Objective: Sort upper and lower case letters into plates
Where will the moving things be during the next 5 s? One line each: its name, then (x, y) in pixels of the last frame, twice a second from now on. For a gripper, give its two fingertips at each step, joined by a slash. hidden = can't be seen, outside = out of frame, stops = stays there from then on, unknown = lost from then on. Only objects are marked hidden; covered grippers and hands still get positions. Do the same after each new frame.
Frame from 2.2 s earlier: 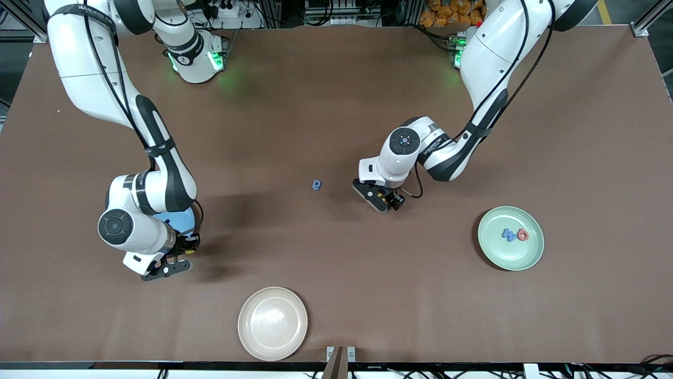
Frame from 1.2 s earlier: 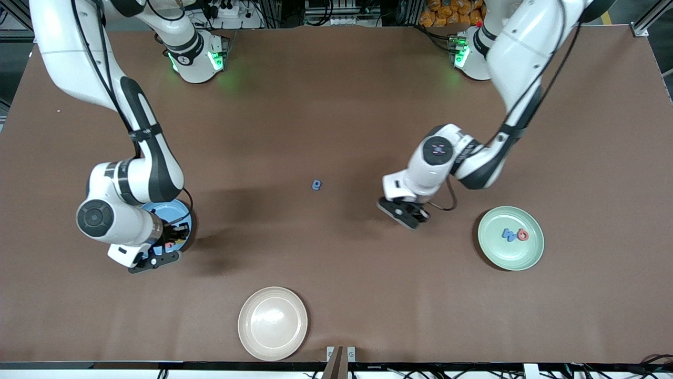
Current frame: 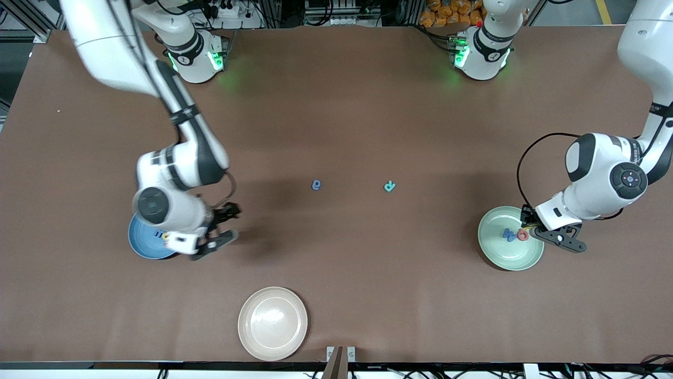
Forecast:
robot's left gripper: (524, 226)/(534, 230) (519, 225)/(541, 232) (517, 226)/(548, 237) (485, 216)/(517, 227) (425, 197)/(453, 210) (394, 186)/(420, 199) (376, 177)/(401, 187) (371, 175)/(396, 183) (369, 175)/(393, 183) (371, 180)/(395, 188) (372, 184)/(397, 193)
robot's right gripper: (213, 230)/(238, 215) (270, 201)/(298, 193) (294, 184)/(321, 183) (301, 177)/(327, 181) (298, 181)/(324, 186) (310, 185)/(319, 187) (310, 186)/(319, 188) (291, 192)/(301, 194) (235, 217)/(245, 217) (174, 233)/(185, 232) (147, 231)/(157, 230)

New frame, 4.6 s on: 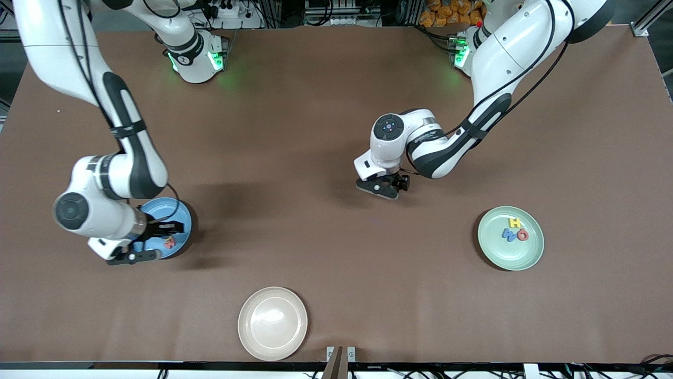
robot's left gripper: (371, 182)/(396, 190) (374, 186)/(399, 194) (377, 187)/(401, 196) (379, 189)/(399, 196) (384, 192)/(392, 195) (399, 202)/(407, 204) (474, 221)/(484, 223) (502, 226)/(511, 229) (503, 234)/(529, 241) (512, 231)/(547, 238) (534, 210)/(576, 215)
robot's right gripper: (162, 234)/(172, 233) (144, 230)/(155, 228) (146, 218)/(157, 217) (136, 216)/(163, 213) (122, 219)/(151, 217) (113, 203)/(143, 201) (107, 186)/(139, 182) (89, 187)/(124, 183) (54, 165)/(93, 162) (14, 135)/(59, 133) (12, 128)/(59, 124)

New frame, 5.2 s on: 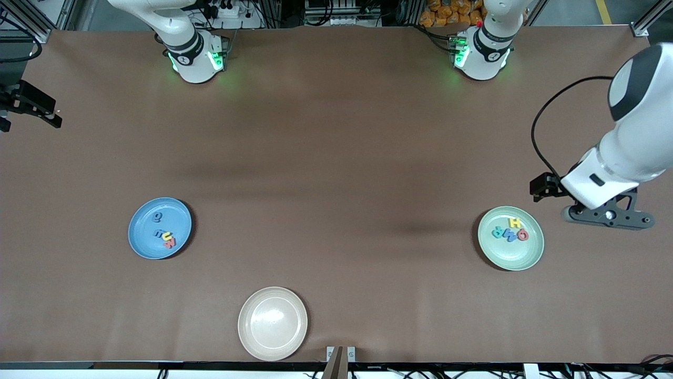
robot's left gripper: (537, 199)/(580, 204) (529, 183)/(575, 186) (539, 179)/(584, 179) (554, 176)/(599, 174) (576, 157)/(623, 154) (578, 145)/(625, 142) (579, 139)/(625, 136) (577, 139)/(623, 137) (577, 139)/(624, 136) (581, 132)/(628, 131) (586, 122)/(634, 120)

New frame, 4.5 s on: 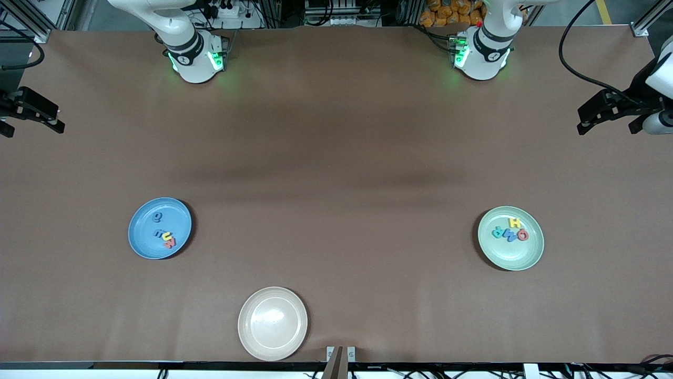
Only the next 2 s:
robot's left gripper: (581, 132)/(628, 130) (586, 121)/(634, 119) (590, 115)/(639, 113) stops

